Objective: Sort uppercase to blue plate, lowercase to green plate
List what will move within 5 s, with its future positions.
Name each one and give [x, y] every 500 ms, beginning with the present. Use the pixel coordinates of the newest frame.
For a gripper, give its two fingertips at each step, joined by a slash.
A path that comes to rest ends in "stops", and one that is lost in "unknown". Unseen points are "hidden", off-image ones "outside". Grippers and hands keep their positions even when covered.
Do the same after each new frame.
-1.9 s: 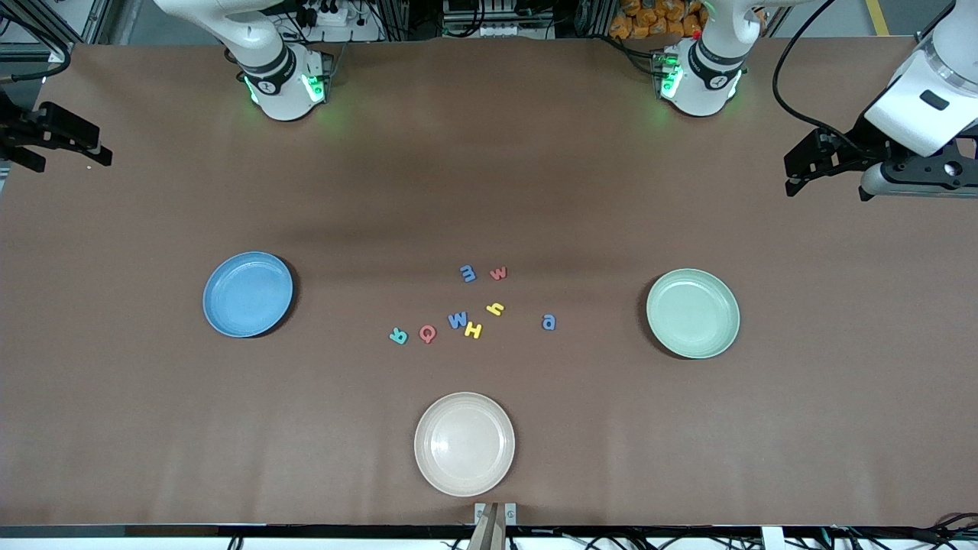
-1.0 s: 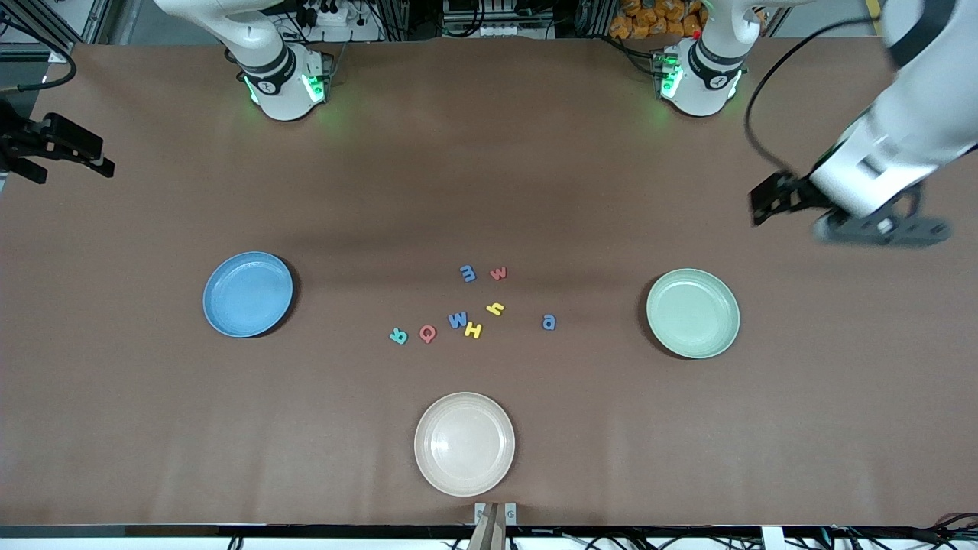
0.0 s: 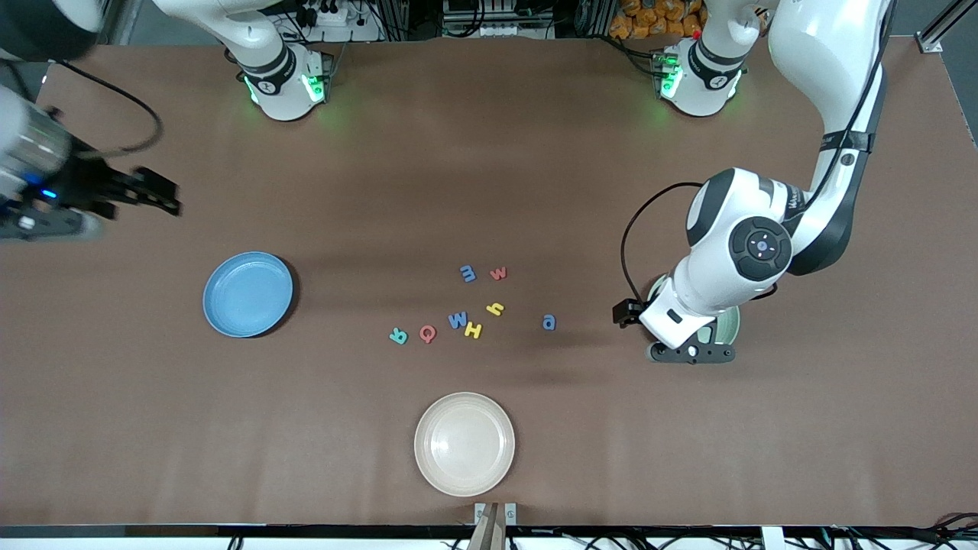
robot's left gripper: [623, 324]/[671, 325] [584, 332]/[628, 339] [549, 322]/[590, 334] [530, 324]/[569, 336] [527, 327]/[566, 337] [524, 327]/[563, 333] [527, 328]/[567, 334] [540, 326]/[559, 327] [549, 327]/[560, 327] [600, 346]/[612, 344] [654, 340]/[666, 337]
robot's right gripper: [119, 214]/[178, 210] [218, 255]/[267, 256] [305, 279]/[347, 291] [340, 292]/[375, 313] [354, 302]/[384, 326] [376, 307]/[407, 330] [377, 320]/[409, 341] [380, 323]/[410, 343] [383, 325]/[411, 343] stops

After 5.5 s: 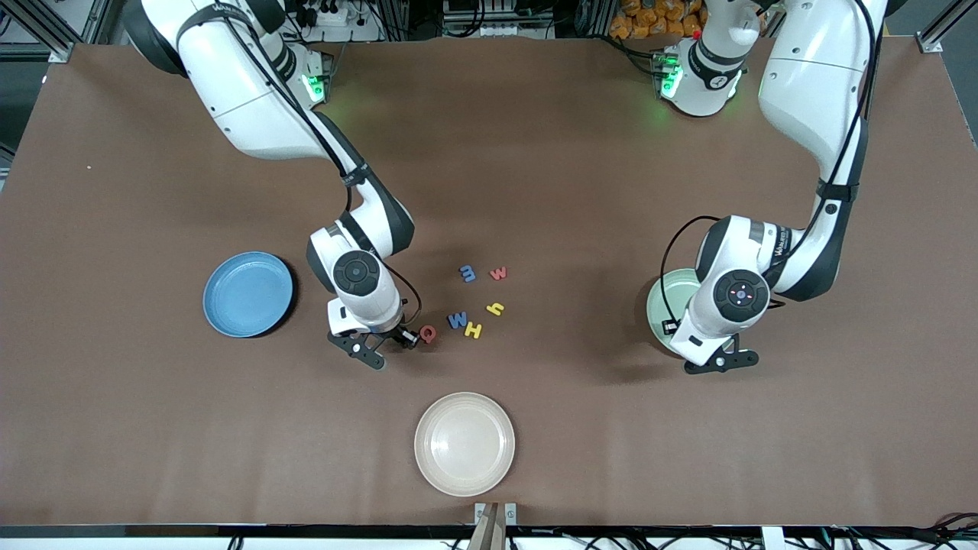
robot's left gripper: [682, 331]/[698, 328] [665, 333]/[708, 326] [648, 332]/[691, 324] [623, 327]/[665, 316] [609, 324]/[650, 311] [565, 312]/[603, 296] [516, 296]/[553, 280] [502, 288]/[537, 272] [487, 287]/[522, 272] [482, 282]/[517, 268] [485, 281]/[511, 271]
robot's right gripper: [387, 333]/[404, 344] [388, 336]/[402, 344] [388, 336]/[402, 344] [379, 337]/[394, 343] [349, 335]/[365, 338] [284, 310]/[302, 311] [244, 298]/[261, 296] [236, 297]/[253, 296] [236, 297]/[261, 295] [269, 300]/[292, 301] [290, 302]/[311, 305]

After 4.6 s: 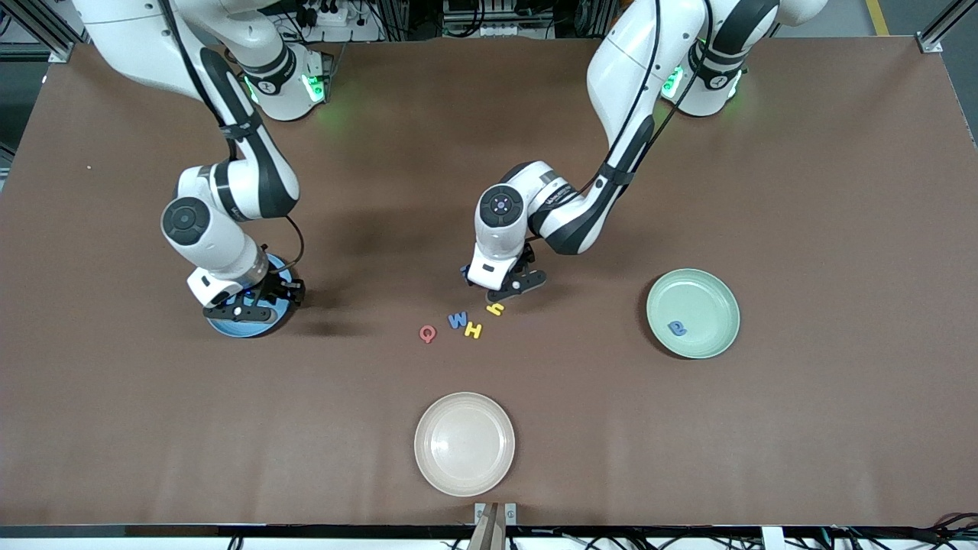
robot's left gripper: [481, 282]/[516, 268] [488, 280]/[508, 272] [493, 280]/[507, 274] [554, 307]/[568, 300] [650, 322]/[666, 316] [689, 312]/[705, 306] [689, 308]/[705, 303] [690, 315]/[722, 305] [677, 325]/[719, 313] [663, 330]/[705, 318] [652, 335]/[693, 322]
robot's right gripper: [275, 301]/[297, 302] [298, 302]/[319, 306] [332, 306]/[356, 314] [357, 308]/[383, 319] [398, 308]/[424, 320] [412, 319]/[437, 330] [410, 322]/[437, 333] [414, 325]/[438, 335] stops

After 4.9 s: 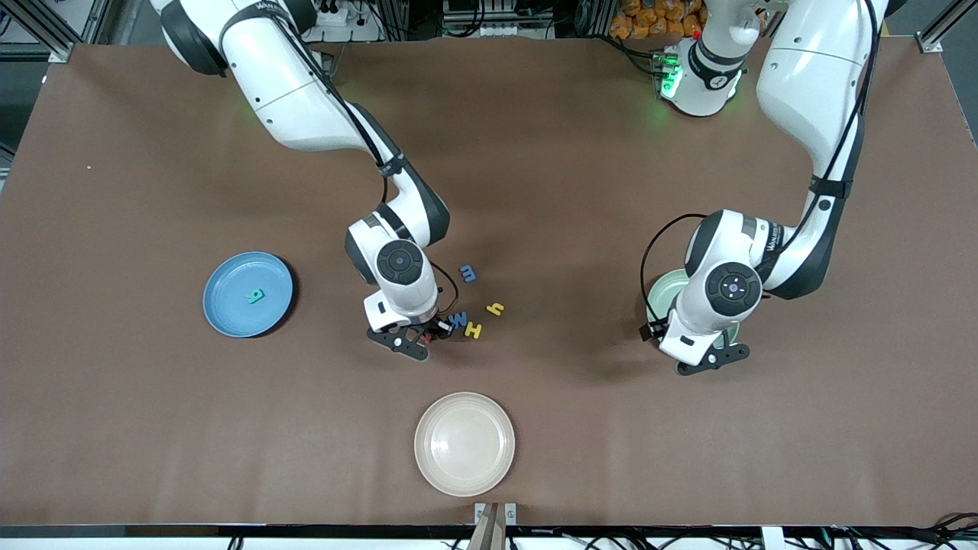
red letter Q: [428, 333] [425, 335] hidden hidden hidden hidden hidden hidden hidden [271, 302] [271, 302]
robot's left gripper: [653, 335]/[694, 322] [647, 338]/[688, 325] [643, 342]/[683, 327] [633, 349]/[672, 332] [595, 344]/[632, 323] [543, 326]/[577, 304] [483, 305]/[518, 286] [457, 287]/[492, 271] [453, 282]/[487, 268] [454, 282]/[486, 269] [462, 280]/[473, 275]
robot's right gripper: [419, 329]/[433, 335] [415, 331]/[429, 336] [389, 328]/[404, 333] [330, 313]/[346, 315] [241, 292]/[258, 292] stops

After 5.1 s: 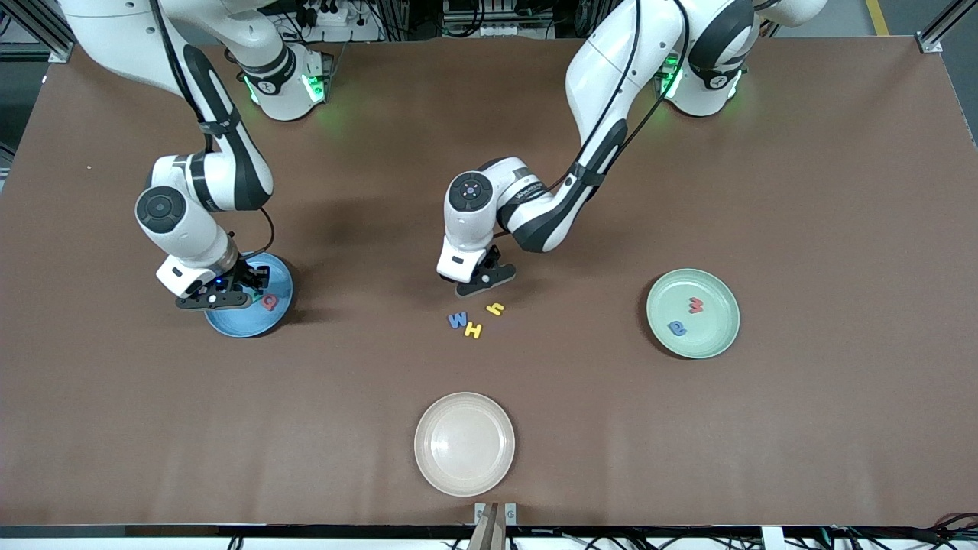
blue letter m: hidden hidden hidden hidden hidden hidden [709, 328] [704, 318] [695, 309] [684, 306] [677, 306]
robot's left gripper: [462, 280]/[473, 275] [478, 282]/[489, 277] [522, 294]/[533, 288] [582, 312]/[593, 306] [630, 328]/[641, 321] [681, 342]/[692, 334] [709, 340]/[719, 332] [704, 330]/[715, 323] [697, 318]/[707, 311] [681, 313]/[691, 307] [669, 315]/[687, 304]
robot's right gripper: [240, 292]/[259, 291] [334, 298]/[353, 302] [347, 306]/[366, 311] [346, 305]/[365, 310] [348, 307]/[369, 312] [377, 307]/[403, 308] [403, 319]/[428, 317] [423, 315]/[447, 313] [440, 314]/[464, 313] [449, 314]/[473, 313] [447, 317]/[470, 316]

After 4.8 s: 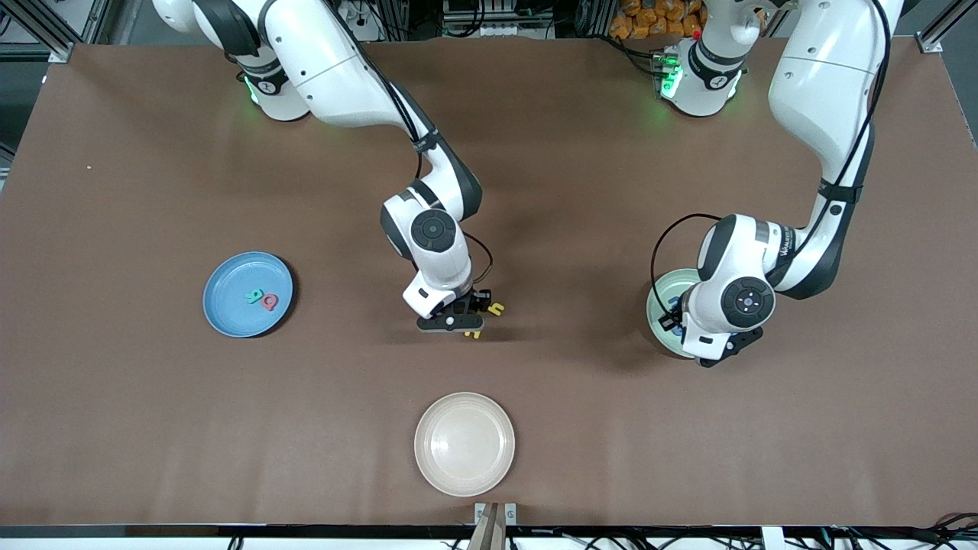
robot's left gripper: [674, 313]/[685, 307] [657, 319]/[690, 299] [668, 333]/[703, 311] stops
robot's right gripper: [450, 315]/[473, 314] [444, 320]/[467, 318] [442, 322]/[464, 319] [437, 324]/[460, 321] [439, 327]/[462, 324] [440, 329]/[463, 325] [442, 331]/[464, 327] [442, 332]/[463, 328] stops

